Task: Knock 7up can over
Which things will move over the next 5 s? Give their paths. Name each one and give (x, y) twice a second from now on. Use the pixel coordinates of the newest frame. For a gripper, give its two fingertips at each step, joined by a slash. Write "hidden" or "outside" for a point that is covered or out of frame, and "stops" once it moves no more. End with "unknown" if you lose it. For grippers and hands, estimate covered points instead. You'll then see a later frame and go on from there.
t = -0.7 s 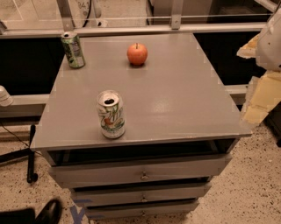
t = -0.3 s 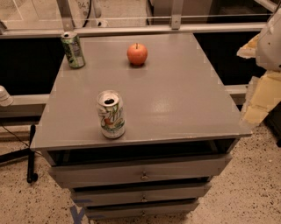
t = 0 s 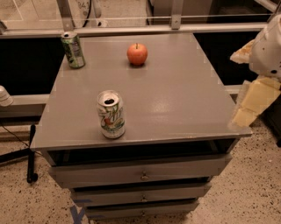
white 7up can: (112, 115) (112, 115) (112, 115) (112, 115) (112, 115) (115, 108) (131, 91) (145, 78) (149, 80) (152, 87) (155, 88)
robot gripper with yellow fingers: (232, 127)/(231, 59) (190, 131)/(201, 72) (149, 133)/(169, 79) (114, 133)/(139, 83) (91, 131)/(117, 91) (96, 118)/(109, 96) (115, 101)/(125, 82) (132, 89)/(139, 72) (139, 94)/(143, 77) (146, 102)/(148, 83) (152, 105)/(152, 85)

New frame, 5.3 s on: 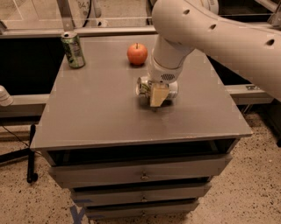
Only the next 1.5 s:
robot gripper with yellow fingers: (155, 106)/(154, 86) (157, 116)/(149, 72) (158, 120)/(145, 67) (177, 117)/(171, 63)

